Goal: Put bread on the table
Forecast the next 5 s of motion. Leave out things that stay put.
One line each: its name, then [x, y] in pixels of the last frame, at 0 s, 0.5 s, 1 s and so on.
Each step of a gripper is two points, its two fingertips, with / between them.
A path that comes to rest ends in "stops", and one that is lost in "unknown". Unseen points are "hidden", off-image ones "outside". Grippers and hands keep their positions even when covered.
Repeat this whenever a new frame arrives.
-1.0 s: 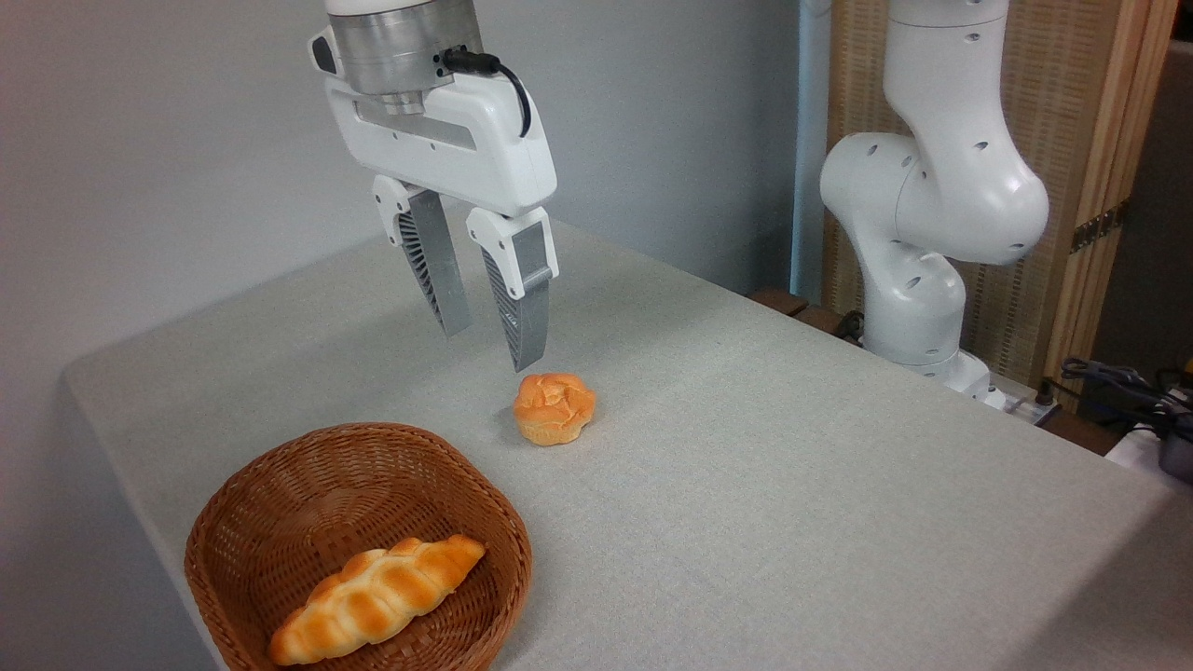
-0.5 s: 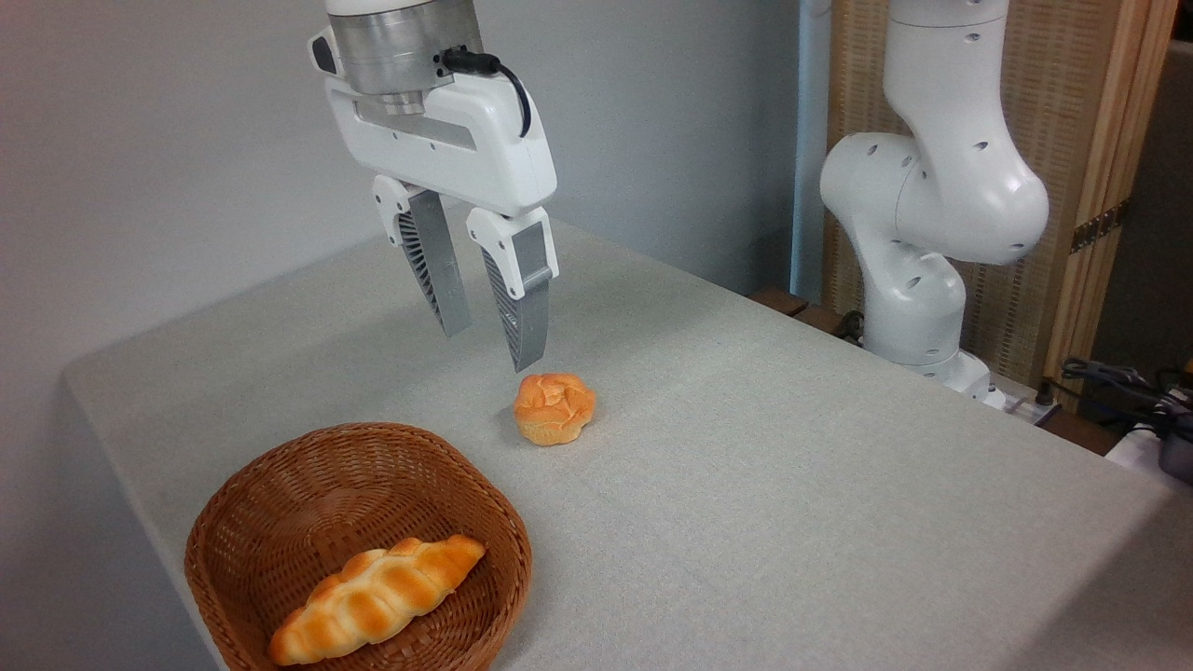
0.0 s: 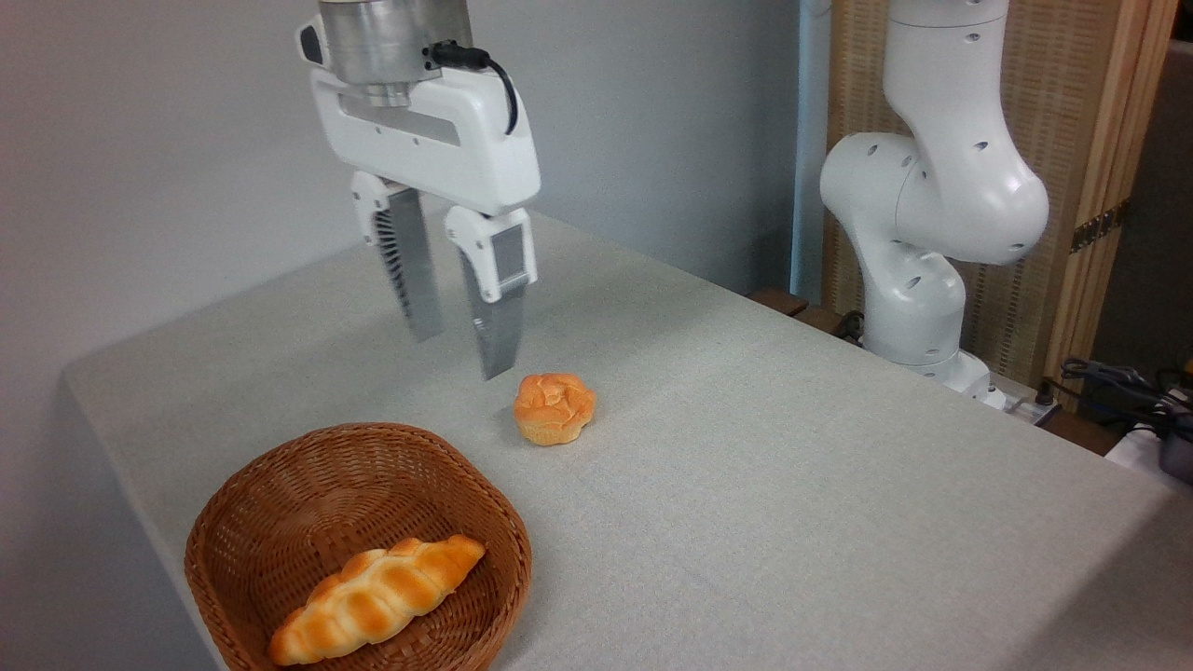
long braided bread loaf: [375, 598] [373, 598] [372, 598] [371, 599] [374, 599] [376, 599] [372, 595] [371, 591] [371, 591] [371, 589] [382, 527]
white gripper with grey fingers: [429, 337]/[496, 375] [414, 419]/[479, 462] [399, 501]/[463, 550] [384, 563]/[445, 618] [365, 548]/[425, 603] [355, 542]/[411, 596] [372, 570]/[421, 617] [375, 576]/[421, 618] [377, 578]/[418, 615] [381, 579]/[408, 604] [396, 512]/[423, 534]

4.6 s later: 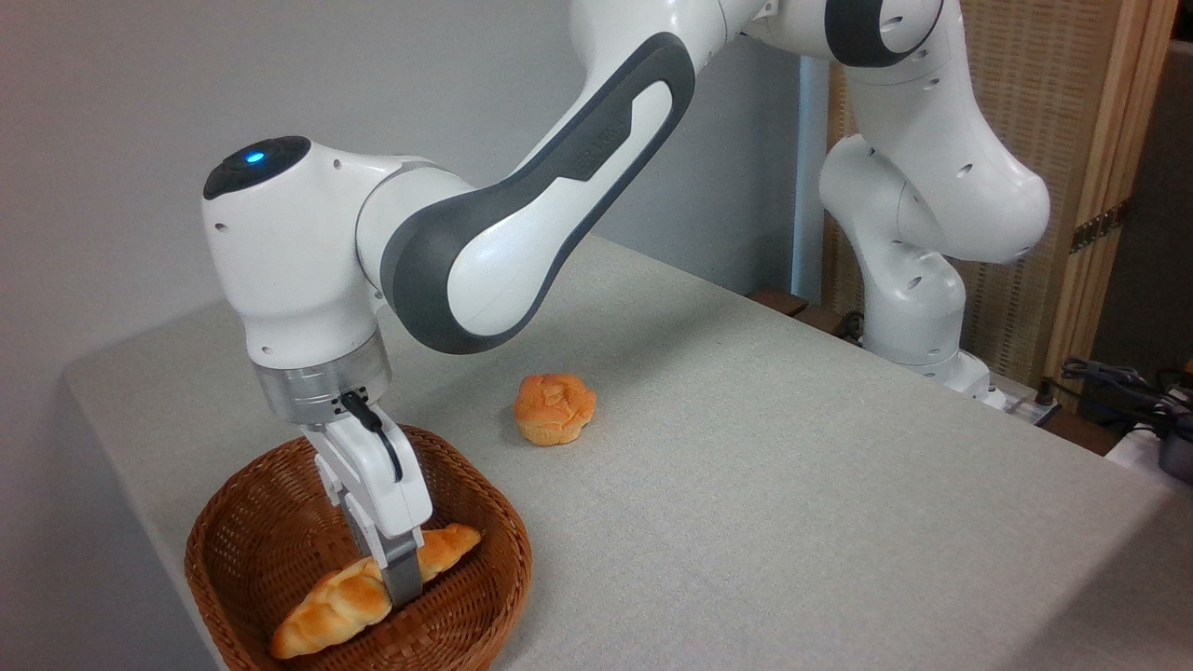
long braided bread loaf: [371, 589] [385, 511] [468, 445] [600, 429] [631, 455] [637, 468] [651, 477] stops
white gripper with grey fingers: [382, 580]/[406, 602] [400, 495]/[427, 517] [479, 426]/[509, 447] [604, 416]/[632, 434] [635, 449]/[666, 466] [610, 444]/[646, 467] [542, 402]/[588, 441] [485, 358]/[544, 400] [436, 311]/[509, 349] [438, 319]/[509, 356] [444, 332]/[515, 371]

